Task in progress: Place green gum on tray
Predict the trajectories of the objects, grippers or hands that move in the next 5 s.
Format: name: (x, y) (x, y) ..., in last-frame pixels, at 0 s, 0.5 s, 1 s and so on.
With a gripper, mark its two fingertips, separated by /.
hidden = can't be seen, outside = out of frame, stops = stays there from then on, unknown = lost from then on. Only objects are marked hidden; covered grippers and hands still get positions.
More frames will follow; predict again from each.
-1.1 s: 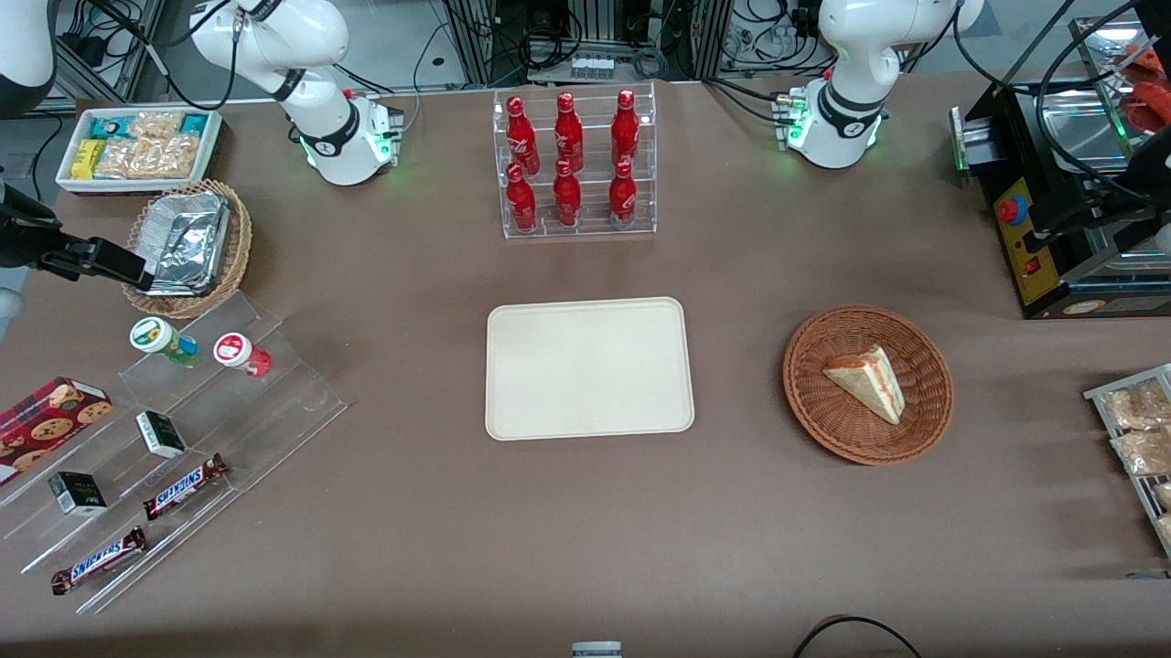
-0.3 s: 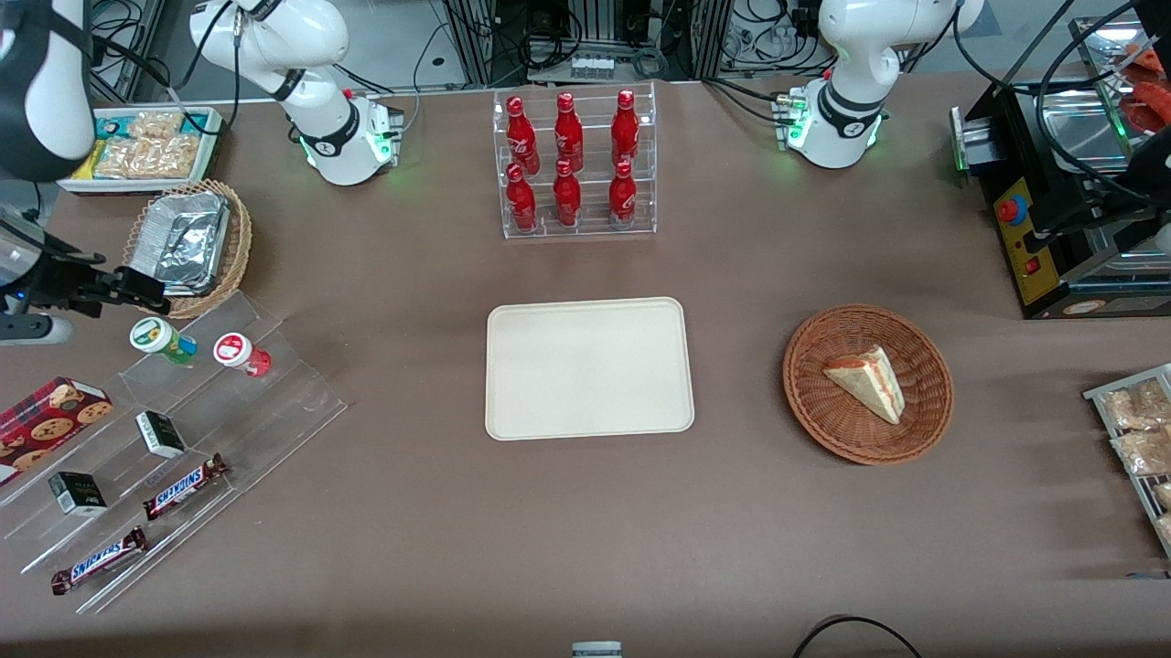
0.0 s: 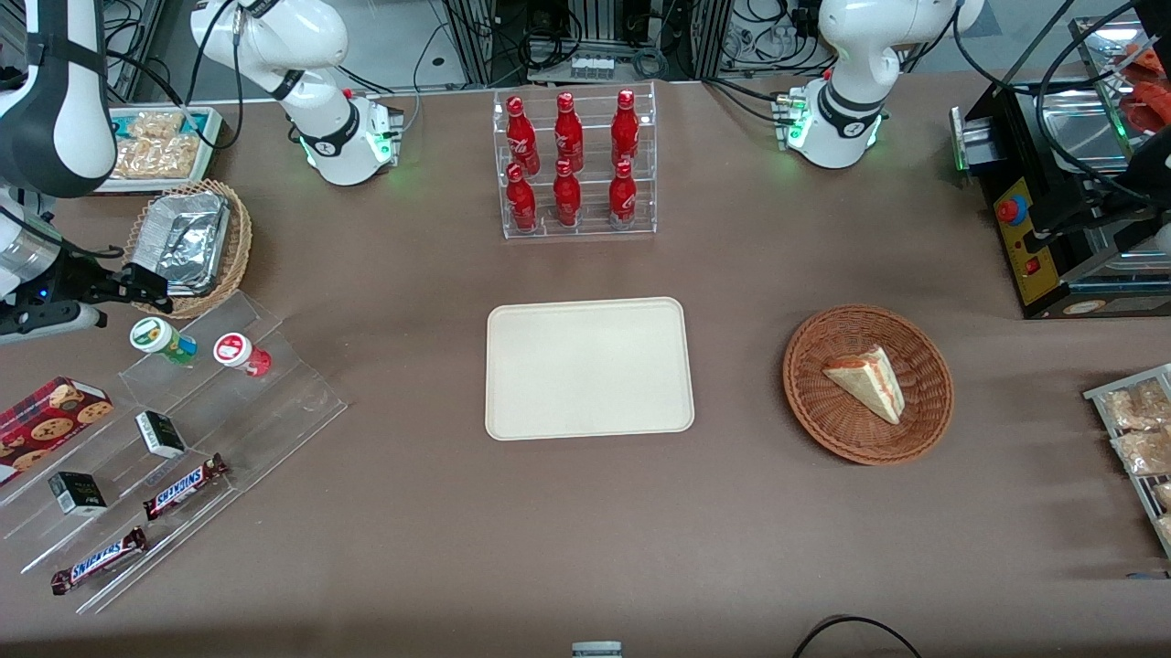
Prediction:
green gum canister: (163, 340) (163, 340) (163, 340) (159, 341) (156, 342) (222, 332) (297, 321) (423, 329) hidden hidden hidden
gripper: (109, 322)/(169, 309) (109, 331)/(165, 303) (122, 341)/(174, 310) (132, 349)/(179, 320) (137, 349)/(169, 330) (136, 343)/(170, 320) (257, 324)/(294, 303) (422, 327)/(458, 319) (539, 343)/(572, 340) (565, 356)/(596, 353) (571, 356)/(601, 354)

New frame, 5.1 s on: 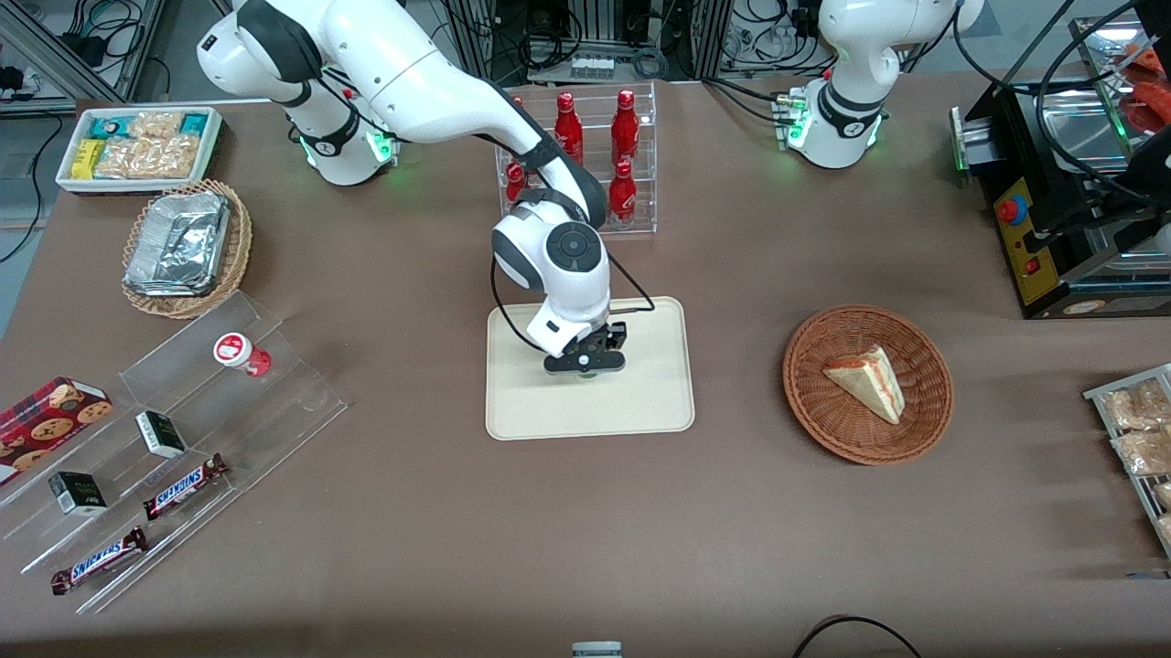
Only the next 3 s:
gripper: (573, 355)/(602, 354) (564, 359)/(610, 356) (540, 359)/(593, 359) (440, 328)/(499, 333) (283, 287)/(346, 291) (160, 282)/(223, 287) (101, 292)/(168, 291)

